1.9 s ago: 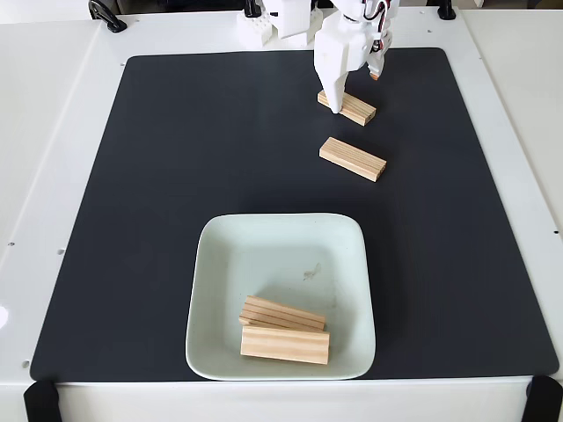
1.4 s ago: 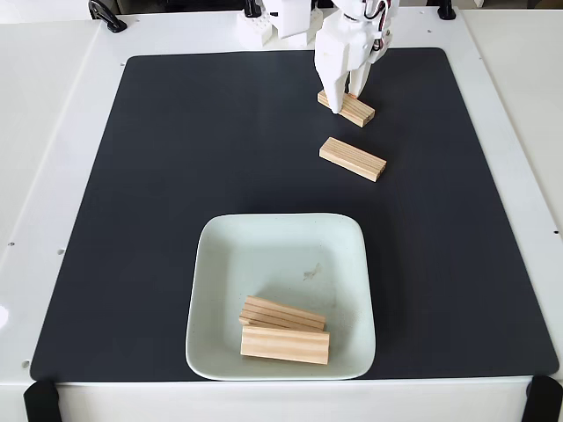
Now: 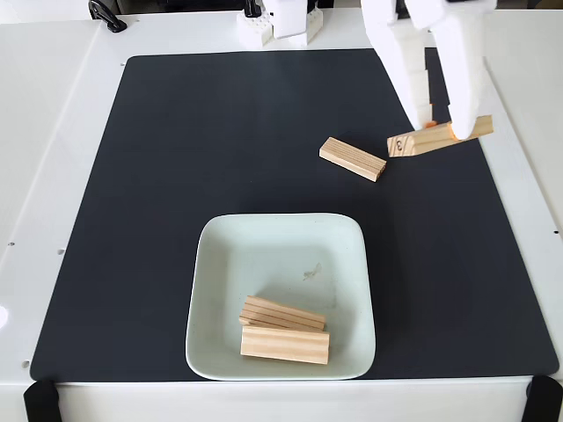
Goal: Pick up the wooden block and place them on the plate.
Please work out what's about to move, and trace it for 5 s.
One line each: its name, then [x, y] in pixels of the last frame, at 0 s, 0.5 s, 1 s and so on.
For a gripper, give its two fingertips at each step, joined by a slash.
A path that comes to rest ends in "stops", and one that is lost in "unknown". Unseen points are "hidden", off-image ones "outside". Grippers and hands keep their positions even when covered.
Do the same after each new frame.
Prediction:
wooden block: [441, 136] [337, 232] [278, 263] [274, 270] [270, 285] [275, 288] [284, 292] [291, 294] [294, 293] stops
gripper: [436, 133]/[455, 131] [329, 231]/[336, 236] [274, 262]/[276, 271] [279, 265]/[280, 274] [277, 284]/[277, 293] [276, 284]/[276, 293] [291, 285]/[292, 294] [291, 276]/[295, 316] [291, 258]/[296, 297] [318, 138]/[318, 138] [330, 66]/[330, 66]

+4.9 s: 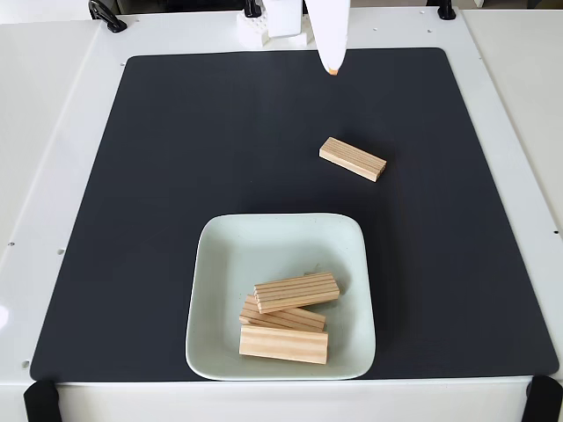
wooden block: [353, 159] [353, 159] [353, 159] [353, 159] [353, 159] [353, 159] [353, 159] [353, 159] [353, 158] [363, 133] [376, 103]
gripper: [333, 72]/[333, 72] [331, 77]/[331, 77] [349, 92]/[340, 100] [349, 110]/[342, 119] [341, 121]/[324, 142] [359, 136]/[340, 160] [359, 144]/[342, 169] [360, 152]/[343, 177] [360, 152]/[348, 169] [354, 148]/[348, 157] [381, 101]/[377, 109]

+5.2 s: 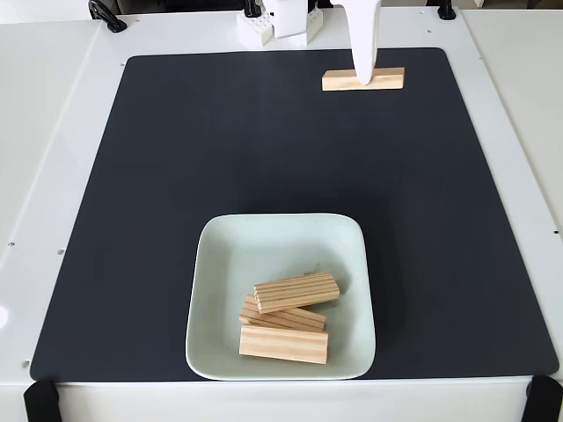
wooden block: [363, 79] [330, 101] [311, 212] [281, 238] [283, 238] [285, 243] [282, 255] [279, 261] stops
gripper: [367, 78]/[365, 83] [330, 100]/[333, 101] [313, 204]/[317, 212] [289, 231]/[291, 241] [288, 231]/[289, 241] [288, 231]/[289, 241] [287, 208]/[296, 278] [289, 219]/[292, 235] [304, 196]/[304, 196] [333, 41]/[333, 41] outside

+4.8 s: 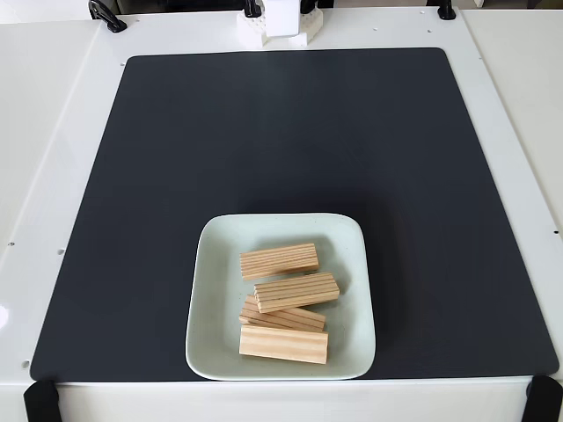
gripper: outside outside outside [249, 64]/[249, 64] [266, 96]/[266, 96] [270, 90]/[270, 90] stops

